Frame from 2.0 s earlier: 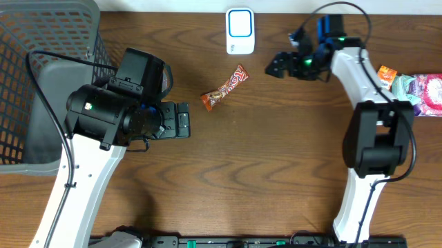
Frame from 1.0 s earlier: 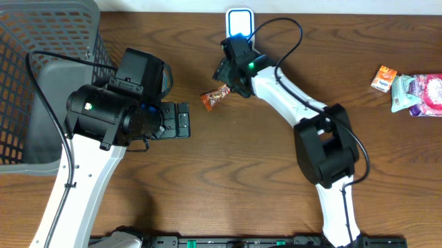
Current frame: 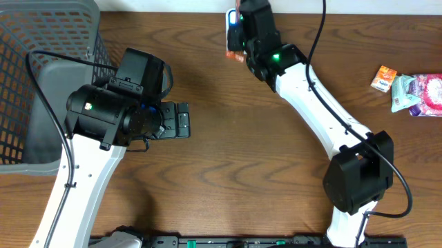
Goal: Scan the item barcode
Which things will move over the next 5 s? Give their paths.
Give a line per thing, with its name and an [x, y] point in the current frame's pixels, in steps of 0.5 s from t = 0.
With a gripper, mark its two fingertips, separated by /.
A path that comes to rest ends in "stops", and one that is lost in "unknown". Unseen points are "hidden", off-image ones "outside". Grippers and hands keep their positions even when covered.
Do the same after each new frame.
red-orange candy bar: [237, 34] [253, 30] [270, 26] [283, 31] [295, 38] [374, 89] [369, 87] stops
right gripper: [231, 40]/[242, 41] [248, 34]/[259, 36] [265, 29]/[276, 31] [278, 33]/[289, 35] [290, 40]/[301, 41] [369, 72]/[381, 74] [376, 64]/[407, 72] [369, 112]/[407, 121] [358, 144]/[400, 151] [349, 169]/[394, 176] [348, 166]/[393, 172]

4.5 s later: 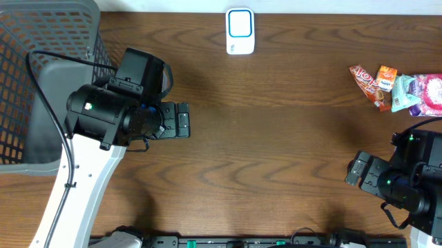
right gripper: [349, 169]/[394, 176] [348, 166]/[393, 172] [340, 153]/[385, 158] [320, 144]/[364, 144] [314, 142]/[358, 142] [316, 141]/[357, 140] stops

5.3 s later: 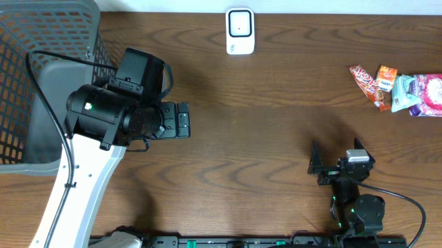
left gripper: [135, 118]/[185, 120] [135, 119]/[184, 121] [139, 130]/[188, 136] [142, 140]/[190, 151] [140, 149]/[186, 161] [140, 146]/[182, 160] [131, 135]/[172, 149] [120, 130]/[162, 139] [115, 133]/[156, 137] [113, 137]/[153, 138] [113, 139]/[152, 139]

